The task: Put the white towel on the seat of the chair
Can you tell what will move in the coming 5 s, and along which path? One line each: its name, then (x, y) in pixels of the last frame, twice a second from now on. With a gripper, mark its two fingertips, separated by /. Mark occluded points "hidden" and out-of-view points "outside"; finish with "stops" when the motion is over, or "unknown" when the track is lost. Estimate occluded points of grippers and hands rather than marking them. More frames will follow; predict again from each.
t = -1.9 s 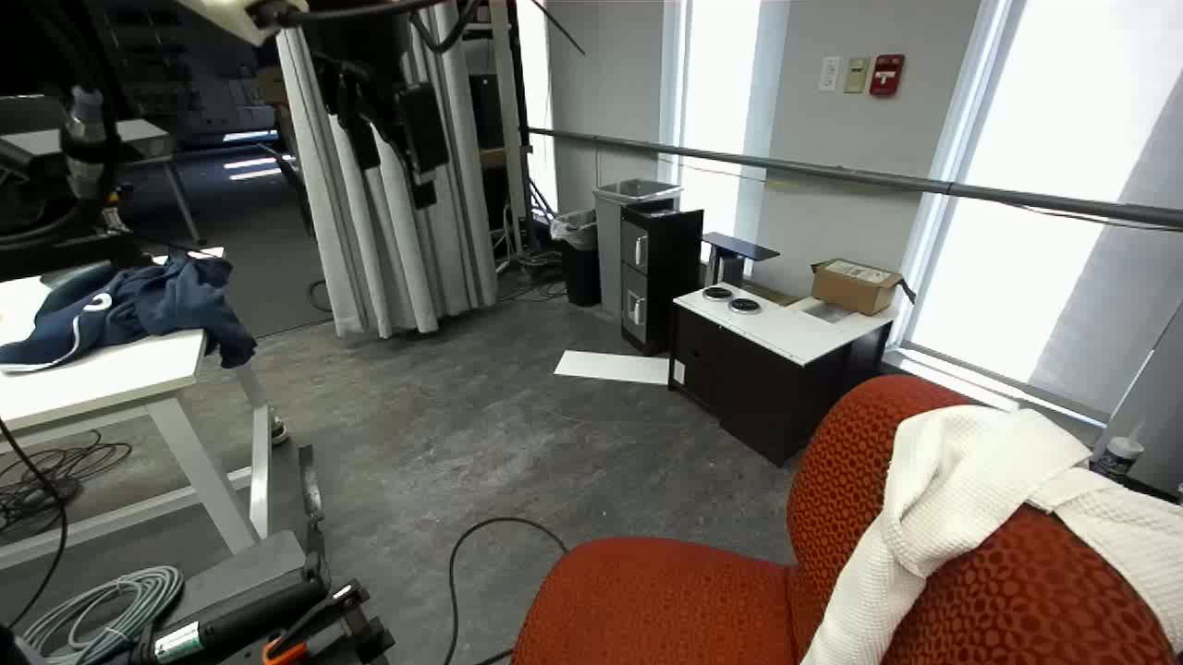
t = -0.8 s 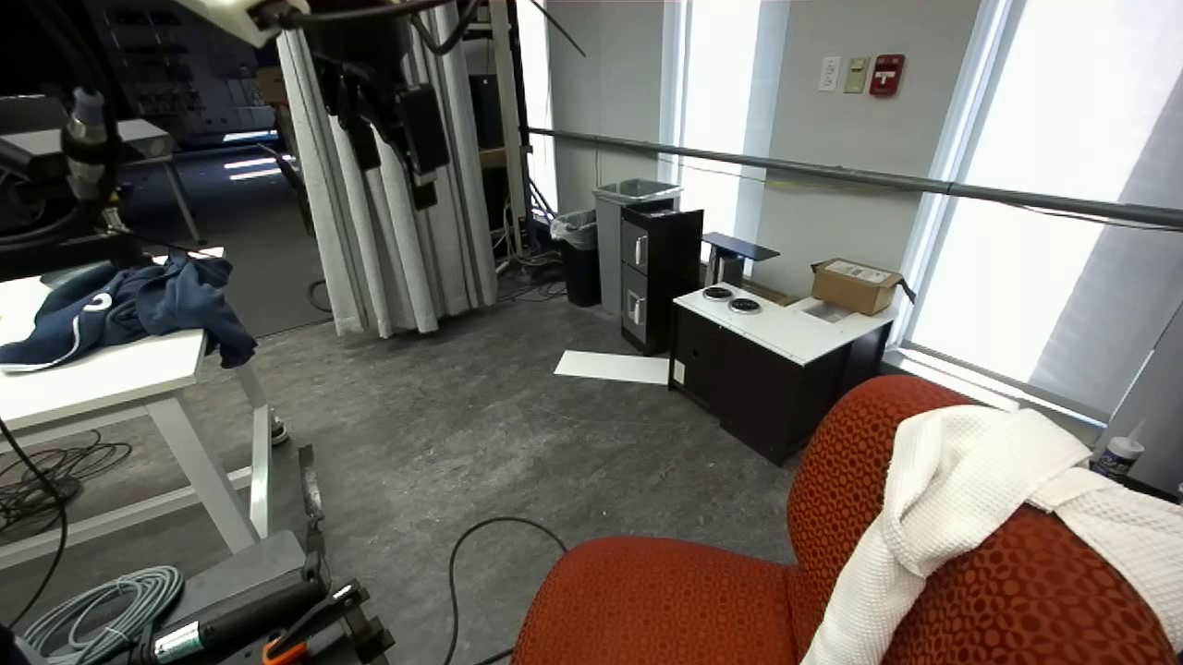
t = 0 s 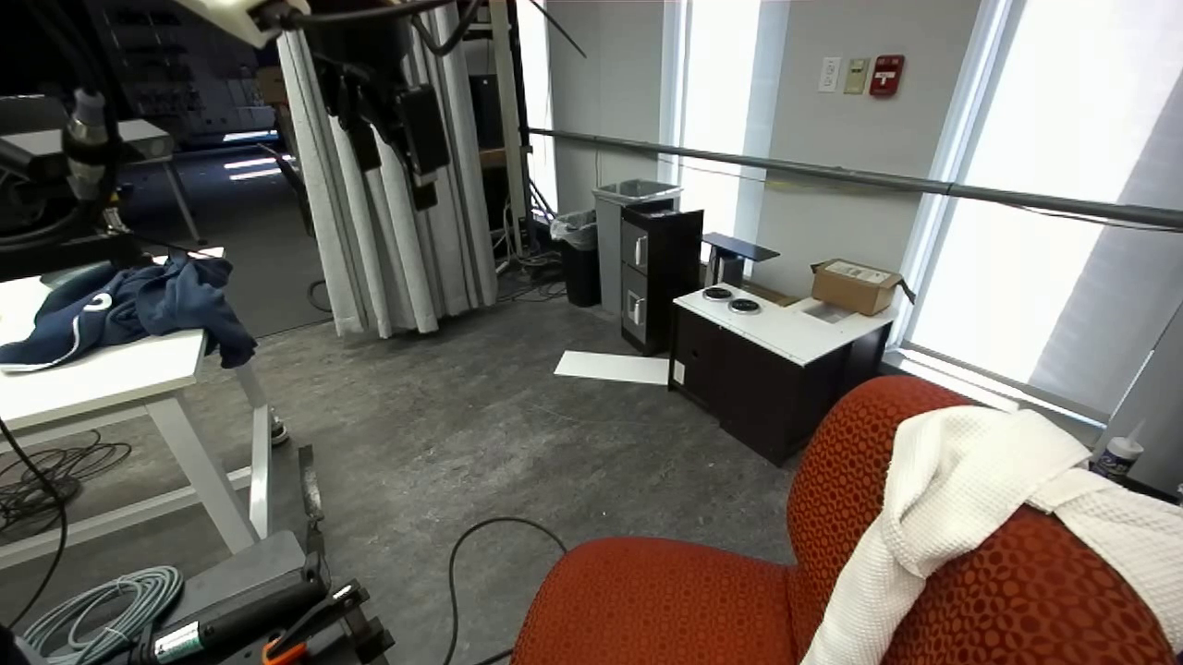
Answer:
gripper: (427, 204)/(376, 170) (452, 210)/(403, 174) (582, 225)/(529, 191) (735, 218)/(670, 187) (780, 198)/(712, 170) (781, 208)/(715, 178) (896, 291)/(831, 253) (1042, 360)/(965, 313) (1113, 426)/(1038, 372) (1110, 459)/(1051, 402) (1089, 475)/(1048, 417)

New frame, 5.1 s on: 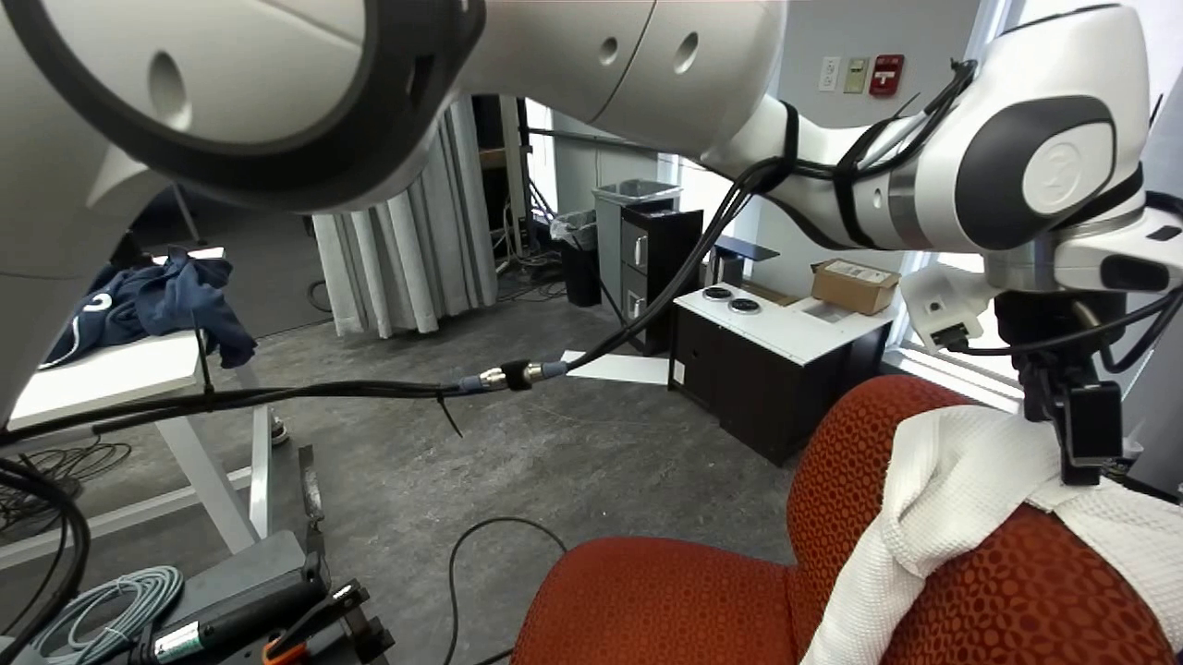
white towel: (980, 502) (976, 504) (970, 503) (963, 501) (958, 502) (955, 504) (952, 506) (952, 505) (934, 493) (891, 482) (841, 471)
gripper: (1084, 482)/(1046, 424) (1065, 490)/(1040, 443) (1044, 433)/(1042, 424) (1037, 379)/(1036, 379) (1053, 387)/(1036, 353) (1038, 456)/(1004, 401) (1038, 482)/(998, 434) (1026, 458)/(1014, 444) (990, 431)/(989, 430) (934, 347)/(933, 347) (866, 386)/(865, 385)

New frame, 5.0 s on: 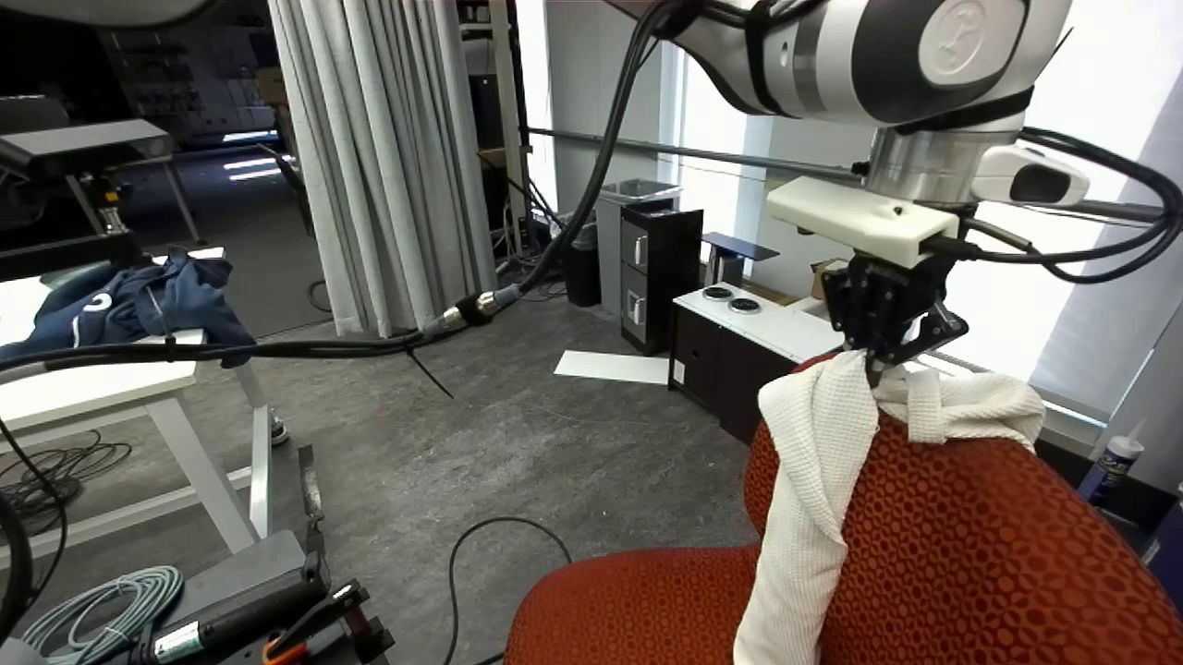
white towel: (841, 471) (814, 497) (817, 528) (815, 519) (813, 510) (810, 502) (806, 502) (801, 501) (792, 520) (757, 579) (698, 650)
red upholstered chair: (865, 567) (859, 563) (852, 558) stops
gripper: (866, 386)/(865, 385) (810, 443)/(808, 442) (823, 516)/(822, 515) (842, 480)/(841, 479) (831, 473)/(830, 472) (810, 472)/(809, 471) (799, 468)/(798, 467) (799, 467)/(798, 466) (774, 510)/(773, 509) (731, 592)/(730, 591) (706, 642)/(706, 642)

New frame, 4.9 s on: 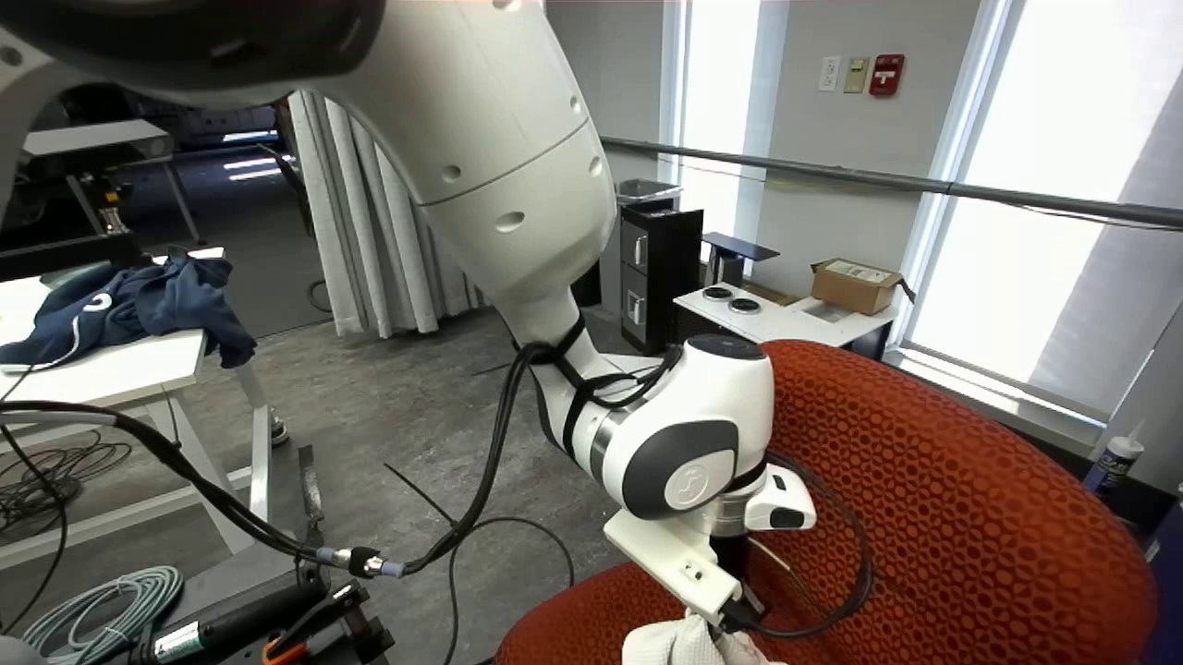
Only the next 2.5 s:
white towel: (699, 648) (698, 654) (697, 658) (697, 658) (709, 659) (721, 661)
gripper: (709, 634)/(708, 633) (706, 650)/(706, 649) (708, 649)/(707, 648) (708, 649)/(707, 648) (721, 658)/(694, 636) outside/(683, 619)

